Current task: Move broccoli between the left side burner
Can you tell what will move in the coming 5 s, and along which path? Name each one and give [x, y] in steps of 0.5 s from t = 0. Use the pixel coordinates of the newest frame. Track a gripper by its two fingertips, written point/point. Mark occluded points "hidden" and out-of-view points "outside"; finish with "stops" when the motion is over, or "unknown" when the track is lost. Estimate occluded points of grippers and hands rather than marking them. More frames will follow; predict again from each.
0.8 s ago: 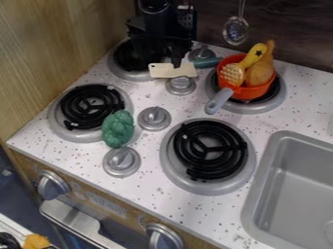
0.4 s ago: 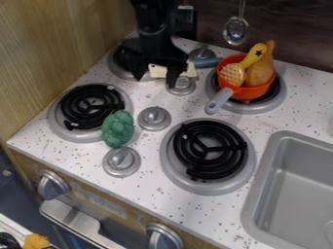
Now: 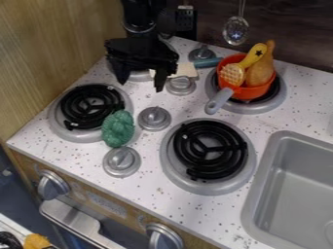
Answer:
green toy broccoli: [118, 128] [118, 128] [118, 128] [119, 128] [121, 128] [128, 127] [131, 108] [130, 84] [125, 66] [115, 56] [103, 61]
black robot gripper: [122, 84]/[158, 91] [112, 105]/[152, 111] [104, 123]/[145, 127] [101, 129]/[141, 134] [107, 133]/[139, 137] [116, 133]/[134, 136] [120, 112]/[138, 115] [120, 89]/[137, 92] [116, 70]/[130, 73] [106, 60]/[117, 63] [97, 72]/[106, 74]

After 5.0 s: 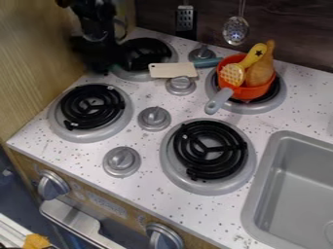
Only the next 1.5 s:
black robot gripper: [97, 72]/[106, 74] [97, 77]/[105, 78] [94, 70]/[119, 73] [106, 63]/[139, 69]

